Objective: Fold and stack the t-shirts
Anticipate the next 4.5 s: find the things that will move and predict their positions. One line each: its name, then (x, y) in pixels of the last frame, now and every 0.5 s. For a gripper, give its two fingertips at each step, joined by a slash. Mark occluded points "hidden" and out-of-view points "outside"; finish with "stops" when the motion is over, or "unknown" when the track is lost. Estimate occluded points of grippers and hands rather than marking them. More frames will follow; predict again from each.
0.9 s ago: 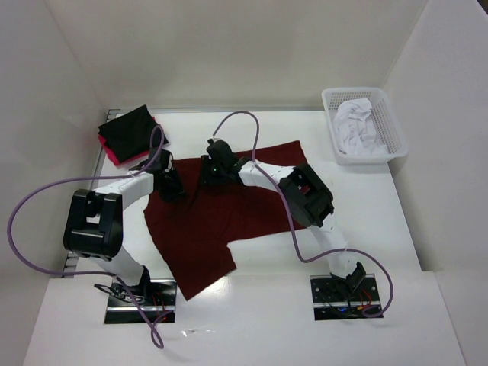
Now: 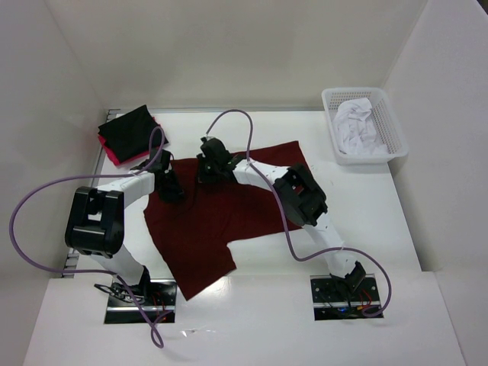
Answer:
robot's left gripper: (178, 200)/(182, 198) (178, 200)/(182, 198) (178, 200)/(182, 198) (178, 200)/(182, 198) (177, 199)/(181, 197) (176, 197)/(180, 195) (177, 197)/(180, 195) (177, 196)/(181, 195) (177, 196)/(181, 195) (170, 187)/(184, 182)
robot's right gripper: (195, 181)/(195, 181) (197, 184)/(201, 184) (194, 188)/(200, 188) (183, 193)/(190, 192) (178, 190)/(192, 190) (182, 190)/(183, 190) (187, 189)/(187, 189) (198, 186)/(198, 186) (208, 200)/(220, 198) (234, 168)/(253, 170)

